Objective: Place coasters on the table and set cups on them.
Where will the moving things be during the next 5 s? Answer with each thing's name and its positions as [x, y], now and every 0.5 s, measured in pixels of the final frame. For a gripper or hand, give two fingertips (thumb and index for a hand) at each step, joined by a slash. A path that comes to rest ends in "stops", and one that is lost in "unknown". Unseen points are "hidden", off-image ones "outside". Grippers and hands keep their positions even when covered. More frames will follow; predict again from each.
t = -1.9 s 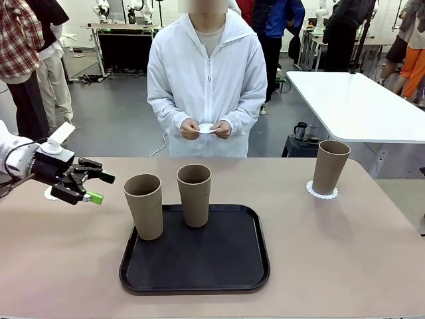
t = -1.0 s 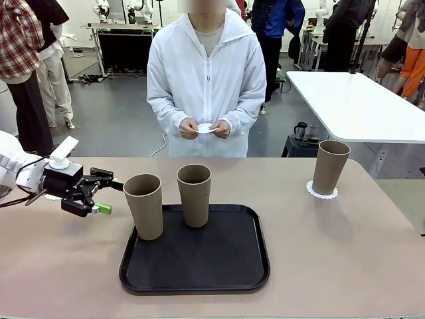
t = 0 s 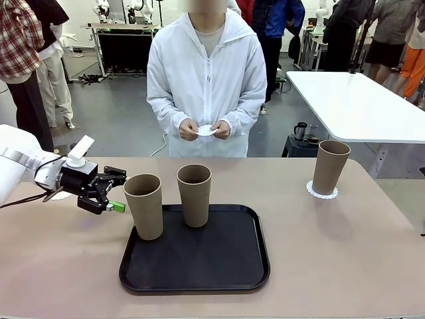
brown cup: [145, 205] [147, 205] [149, 205] [149, 207] [149, 208] [144, 198] [134, 181] [120, 153] [114, 143] [51, 134] [24, 128]
robot's left gripper: [125, 209]/[138, 188] [132, 212]/[146, 191] [137, 216]/[150, 195] [139, 222]/[153, 201] [141, 225]/[156, 203] [157, 217]/[158, 215] [144, 220]/[157, 200] [116, 168]/[129, 150] [112, 162]/[126, 145] [56, 150]/[65, 137] [27, 141]/[32, 129]

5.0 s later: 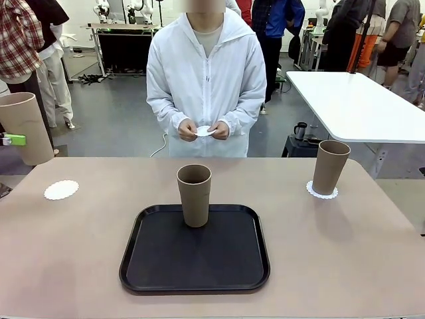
brown cup: [24, 128] [25, 129] [31, 138] [37, 147] [41, 153] [44, 158] [48, 164] [50, 166] stops
robot's left gripper: [27, 141]/[32, 129] [28, 142]/[34, 130] [38, 154]/[46, 142] [41, 160]/[47, 148] [46, 168]/[51, 157] [48, 171]/[52, 159] [51, 175]/[55, 163] [53, 177]/[56, 166] [51, 179]/[56, 166] [47, 187]/[53, 173] [37, 191]/[43, 178]

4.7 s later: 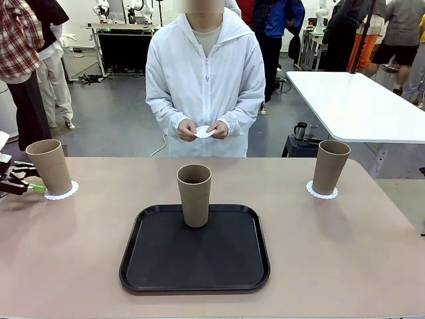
robot's left gripper: [45, 190]/[50, 176] [27, 187]/[31, 174] outside [5, 133]/outside [35, 151]/[18, 139] [32, 150]/[14, 139] [33, 150]/[11, 141] [23, 173]/outside outside outside outside

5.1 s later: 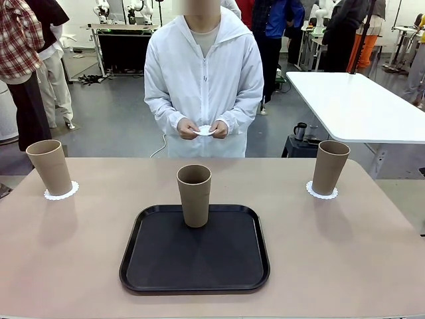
white paper coaster: [205, 130] [203, 147] [200, 164] [197, 181] stops
hand on the left: [199, 130]/[197, 134] [195, 145]/[193, 149] [192, 159]/[188, 163] [188, 174]/[184, 177] outside outside outside outside outside outside outside
hand on the right: [210, 130]/[212, 134] [210, 129]/[211, 134] [210, 128]/[210, 133] [210, 126]/[209, 132] [206, 134]/[206, 140] [203, 142]/[203, 147] [199, 150]/[201, 155] outside outside outside outside
robot's right gripper: [423, 172]/outside [423, 172]/outside [423, 172]/outside [423, 172]/outside [423, 172]/outside [423, 172]/outside [423, 172]/outside [423, 173]/outside [391, 168]/[399, 151] [321, 173]/[315, 178] [311, 173]/[302, 181]

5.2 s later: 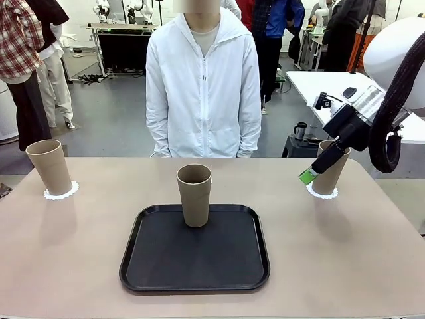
robot's right gripper: [312, 173]/[303, 181] [300, 172]/[297, 186] [251, 166]/[254, 184] [249, 165]/[251, 182] [248, 163]/[250, 181] [242, 170]/[245, 188] [223, 186]/[227, 206] [218, 184]/[220, 203] [210, 188]/[211, 208] [205, 190]/[206, 209] [200, 191]/[201, 212]

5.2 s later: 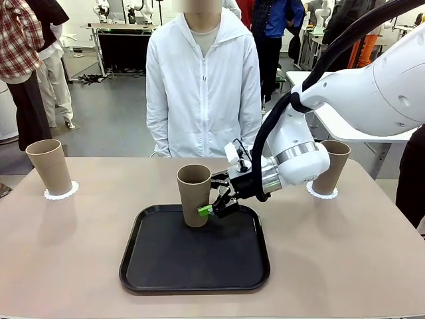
brown cup: [195, 195] [194, 196] [191, 185] [187, 156] [187, 148] [190, 145] [193, 139] [192, 135] [194, 140] [196, 150] [195, 156]
robot's right gripper: [198, 192]/[199, 212] [187, 200]/[187, 209] [188, 196]/[189, 212] [184, 163]/[181, 176] [184, 152]/[181, 164] [187, 145]/[184, 157] [190, 140]/[188, 152] [189, 137]/[187, 149] [191, 139]/[190, 152] [191, 153]/[191, 165] [191, 158]/[191, 170]

